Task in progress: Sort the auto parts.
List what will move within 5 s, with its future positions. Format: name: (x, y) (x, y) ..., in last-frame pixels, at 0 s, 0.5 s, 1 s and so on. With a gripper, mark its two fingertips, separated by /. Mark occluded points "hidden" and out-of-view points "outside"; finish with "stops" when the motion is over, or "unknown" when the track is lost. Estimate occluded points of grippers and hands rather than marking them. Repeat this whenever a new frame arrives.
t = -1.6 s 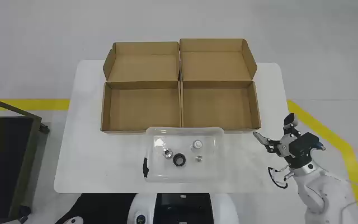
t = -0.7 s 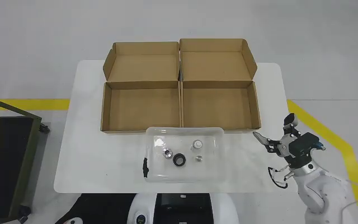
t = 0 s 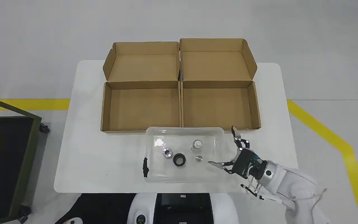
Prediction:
white spray bottle: (196, 146) (196, 146) (196, 146) (196, 146) (195, 145) (197, 134) (218, 112) (221, 109) (214, 106) (205, 103) (198, 103)
robot's right gripper: (208, 164)/(229, 127) (195, 167)/(211, 131) (190, 166)/(204, 132) (190, 153)/(196, 136) (188, 149)/(192, 138) (188, 138)/(194, 126) (213, 110)/(220, 98) (219, 110)/(225, 98) (207, 107)/(214, 99) (200, 100)/(207, 93) (190, 104)/(196, 97)

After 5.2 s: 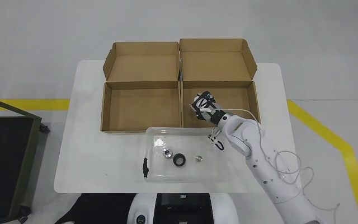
small yellowish bottle with silver cap: (199, 158) (199, 158) hidden hidden hidden hidden (198, 158) (193, 145) (201, 127) (216, 111) (215, 112)
robot's right gripper: (190, 104)/(196, 97) (185, 110)/(204, 91) (189, 129)/(210, 96) (193, 169)/(203, 130) (195, 174)/(201, 138) (196, 163)/(198, 145) (195, 157)/(195, 154) (189, 146)/(190, 142) (199, 129)/(201, 125) (221, 110)/(223, 106) (223, 113)/(225, 109)

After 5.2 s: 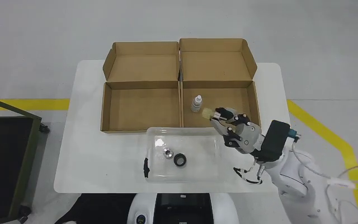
small yellowish bottle with silver cap: (211, 115) (215, 108) (214, 107) (213, 107) stops
robot's right gripper: (213, 116)/(215, 112) (215, 108)/(217, 105) (214, 104)/(216, 102) (210, 106)/(211, 104) (207, 108)/(213, 99) (203, 120)/(223, 90) (194, 150)/(210, 112) (184, 170)/(193, 131) (181, 174)/(188, 137) (176, 172)/(181, 142) (175, 165)/(177, 150)

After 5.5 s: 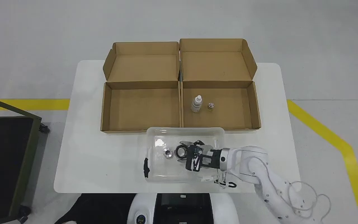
black cylindrical sleeve: (182, 152) (187, 138) (191, 126) (184, 122) (178, 119) (171, 115) (165, 111) (164, 109) (165, 111) (166, 112) (168, 113)
robot's right gripper: (178, 159)/(181, 144) (180, 147)/(185, 129) (188, 133)/(196, 111) (197, 118)/(207, 97) (179, 127)/(187, 111) (164, 122)/(172, 107) (159, 118)/(166, 104) (160, 115)/(167, 102) (160, 116)/(166, 104) (161, 118)/(168, 104) (153, 115)/(162, 97)

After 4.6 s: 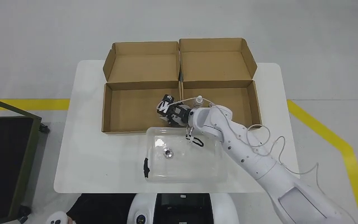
silver metal bushing: (168, 153) (168, 153) (168, 153) (168, 153) (168, 153) (167, 153) (164, 151) (170, 142) (182, 129) (189, 114) (168, 120)
robot's right gripper: (161, 118)/(169, 103) (151, 117)/(159, 98) (156, 151)/(162, 125) (168, 162)/(172, 141) (167, 163)/(170, 142) (165, 157)/(167, 147) (162, 157)/(163, 146) (162, 145)/(165, 132) (176, 135)/(181, 120) (182, 120)/(187, 106) (161, 125)/(165, 114)

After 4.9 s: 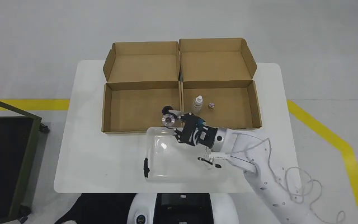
silver metal bushing: (168, 120) (162, 119) (154, 117) (147, 115) hidden hidden hidden (146, 115) stops
robot's right gripper: (162, 125)/(167, 114) (159, 124)/(164, 113) (150, 122)/(155, 112) (143, 116)/(147, 107) (141, 117)/(145, 108) (142, 119)/(146, 108) (131, 123)/(145, 90) (151, 124)/(172, 88) (204, 124)/(237, 99) (237, 133)/(277, 115) (245, 138)/(286, 122)

